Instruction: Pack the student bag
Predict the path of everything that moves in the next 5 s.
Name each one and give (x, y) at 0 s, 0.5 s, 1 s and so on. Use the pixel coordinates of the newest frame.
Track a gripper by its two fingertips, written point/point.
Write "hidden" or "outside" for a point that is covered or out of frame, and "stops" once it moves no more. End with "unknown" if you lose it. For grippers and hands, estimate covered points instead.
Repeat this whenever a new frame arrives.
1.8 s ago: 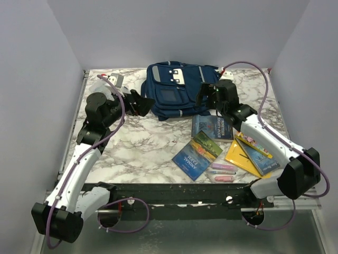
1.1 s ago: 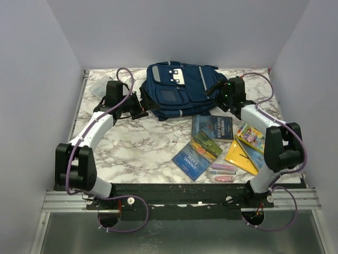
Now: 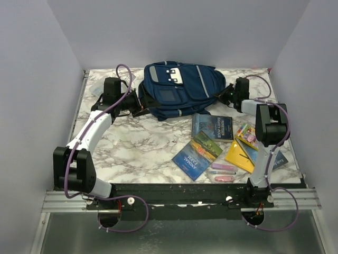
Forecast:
navy blue backpack: (182, 89) (184, 89) (181, 108) (166, 124) (151, 138) (146, 144) stops
robot's left gripper: (150, 111)/(160, 104) (149, 110)/(160, 103) (142, 105)/(154, 101) (135, 101)/(149, 98) (134, 104)/(148, 100) (136, 142)/(147, 134) (137, 158)/(142, 150) (137, 159)/(142, 151) (137, 159)/(142, 150) (137, 159)/(142, 150) (137, 155)/(143, 146)
robot's right gripper: (214, 96)/(214, 96) (216, 84)/(216, 84) (215, 94)/(215, 94) (189, 109)/(189, 109) (184, 124)/(184, 124) (183, 123)/(187, 125) (172, 115)/(179, 115) (151, 137)/(154, 140) (148, 143)/(151, 145) (146, 143)/(148, 144) (145, 142)/(145, 143)

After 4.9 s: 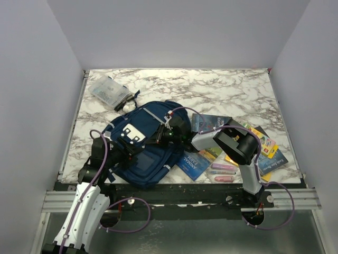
robot's left gripper: (138, 157)/(143, 149) (131, 151)/(136, 142) (129, 152)/(133, 142) (129, 152)/(133, 142) (130, 152)/(134, 143) (130, 153)/(134, 144) (129, 153)/(133, 144) (129, 153)/(132, 143) (128, 153)/(130, 143) (126, 150)/(133, 138) (130, 130)/(141, 124)
robot's right gripper: (145, 143)/(146, 143) (141, 141)/(141, 141) (154, 147)/(154, 147) (150, 149)/(153, 149) (147, 150)/(150, 141) (142, 150)/(141, 140) (143, 147)/(143, 147) (147, 152)/(147, 152) (157, 161)/(157, 161) (165, 150)/(173, 147) (208, 153)/(221, 161)

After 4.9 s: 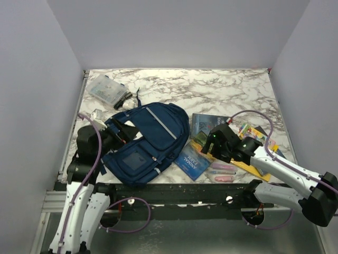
pink highlighter: (224, 179) (224, 179) (224, 179) (224, 179) (224, 179) (224, 179) (224, 179) (215, 165) (188, 139) (189, 129) (181, 128)
robot's left gripper: (128, 135)/(139, 128) (146, 115)/(157, 113) (149, 117)/(161, 117) (151, 119)/(162, 119) (152, 119)/(163, 119) (153, 120)/(163, 120) (153, 121)/(163, 120) (146, 130)/(158, 127) (135, 150)/(145, 143) (137, 156)/(146, 149) (137, 159)/(145, 152)
robot's right gripper: (203, 150)/(217, 156) (225, 165)/(235, 176) (230, 171)/(236, 178) (226, 173)/(232, 180) (225, 174)/(231, 181) (225, 175)/(230, 182) (226, 176)/(228, 180) (219, 166)/(222, 169) (189, 134)/(191, 136) (189, 124)/(192, 125) (189, 124)/(192, 125)

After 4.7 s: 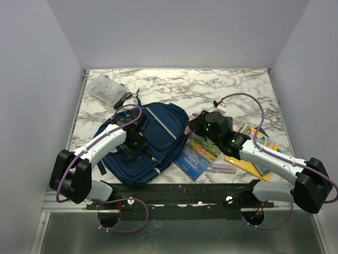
pink highlighter: (189, 125) (175, 130) (159, 137) (144, 145) (146, 144) (147, 148) (148, 149) (144, 155) (140, 159) stops
robot's left gripper: (137, 158)/(145, 151) (138, 158)/(143, 155) (141, 153)/(141, 153) (141, 153)/(141, 153) (141, 153)/(141, 153) (142, 153)/(142, 153) stops
robot's right gripper: (189, 123)/(192, 124) (187, 124)/(190, 125) (157, 135)/(159, 135) (142, 145)/(144, 145) (144, 141)/(146, 141) (142, 150)/(150, 149) (148, 136)/(152, 135) (147, 144)/(149, 144) (148, 154)/(148, 155) (167, 141)/(174, 142) (212, 159)/(220, 164)

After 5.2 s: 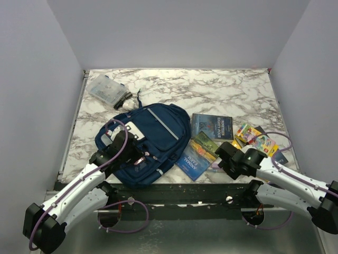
white and blue pen: (221, 171) (221, 171) (221, 171) (221, 172) (224, 171) (202, 145) (163, 133) (152, 138) (153, 145) stops
robot's right gripper: (221, 166)/(228, 172) (225, 169)/(229, 174) (223, 167)/(227, 173) (223, 169)/(226, 173) (228, 171)/(228, 171) (210, 146)/(210, 146) (166, 130)/(166, 130) (154, 134)/(154, 134) (153, 144)/(153, 144) (151, 151)/(159, 151) (151, 131)/(157, 130)

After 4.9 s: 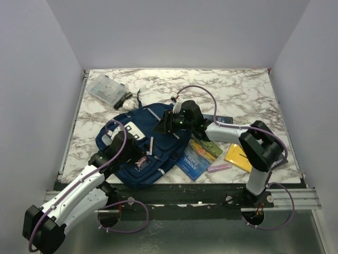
white and blue pen: (151, 147) (151, 148) (155, 151) (149, 159) (146, 163) (145, 165) stops
robot's right gripper: (152, 131)/(158, 130) (148, 138)/(149, 137) (156, 144)/(156, 144) (151, 153)/(151, 153) (151, 156)/(152, 156) (148, 158)/(151, 158) (149, 157)/(152, 157) (143, 156)/(145, 156) (145, 149)/(150, 151) (164, 139)/(172, 140) (210, 155)/(223, 162)

